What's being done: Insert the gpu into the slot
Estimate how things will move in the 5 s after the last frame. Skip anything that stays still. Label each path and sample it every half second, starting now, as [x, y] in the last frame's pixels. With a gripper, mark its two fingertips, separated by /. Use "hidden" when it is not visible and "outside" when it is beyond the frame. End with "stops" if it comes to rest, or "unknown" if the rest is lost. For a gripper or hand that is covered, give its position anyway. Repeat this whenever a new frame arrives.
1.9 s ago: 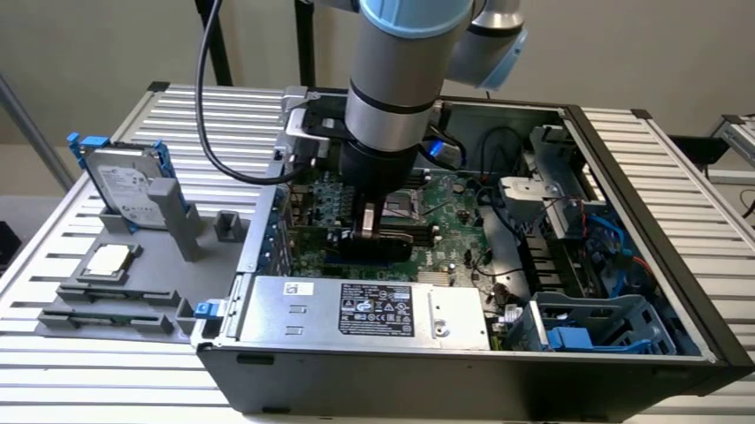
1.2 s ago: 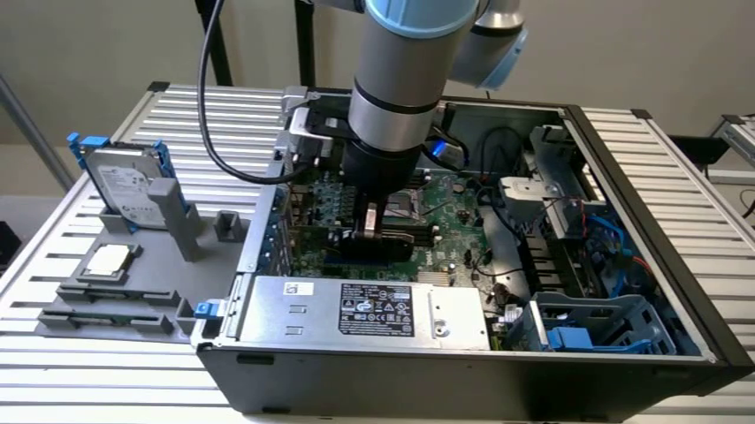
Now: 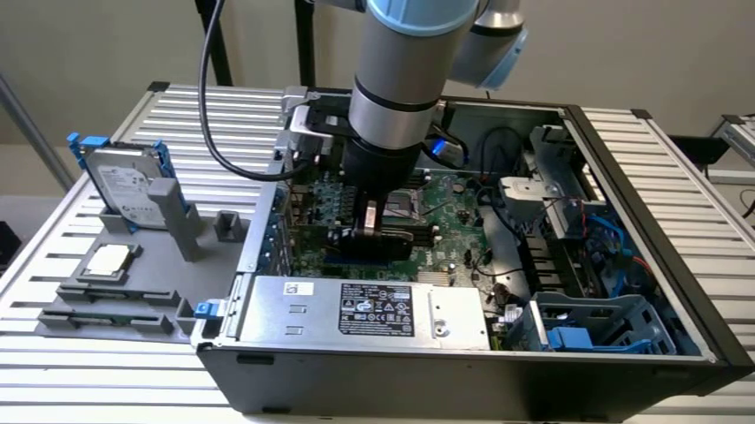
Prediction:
gripper: [360, 231]/[359, 241] [359, 231]/[359, 242] [359, 233]/[359, 243] [359, 235]/[359, 245] [359, 236]/[358, 246] [359, 237]/[358, 248] [359, 237]/[358, 248] [359, 232]/[358, 246] [360, 221]/[359, 236] [359, 213]/[358, 226] [350, 217]/[350, 219]

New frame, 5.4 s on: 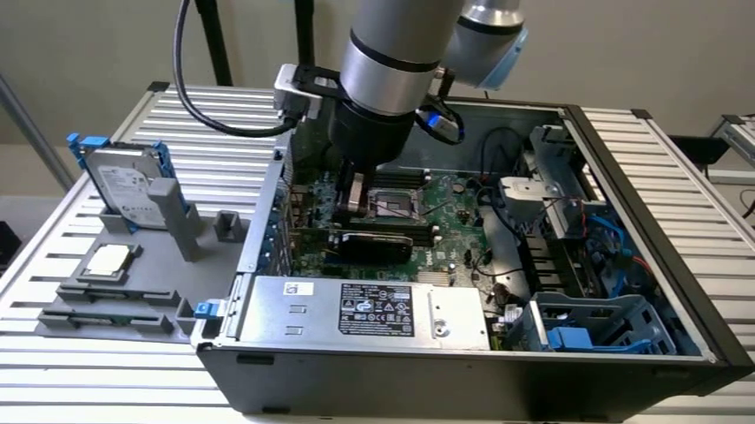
gripper: [341, 217]/[341, 217] [329, 215]/[329, 215] [320, 213]/[320, 214] [311, 214]/[311, 215] [304, 215]/[304, 215] [299, 216]/[299, 216] stops

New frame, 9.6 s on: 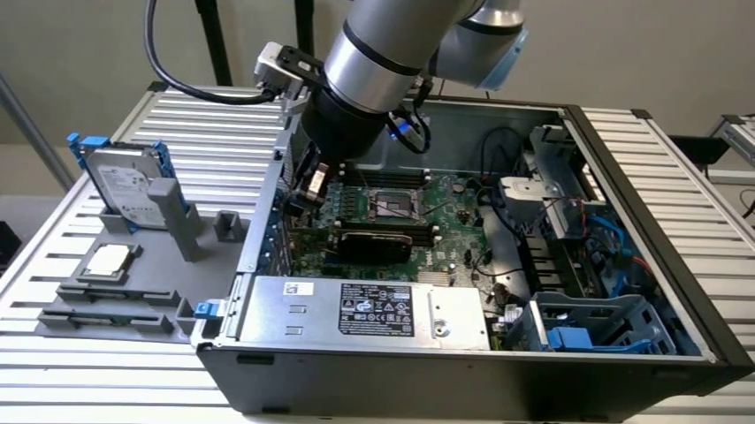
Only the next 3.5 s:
gripper: [294, 209]/[294, 209] [294, 209]/[294, 210] [294, 211]/[294, 212] [295, 213]/[295, 213] [301, 212]/[301, 213] [310, 215]/[310, 215] [323, 218]/[323, 219] [336, 220]/[336, 221]

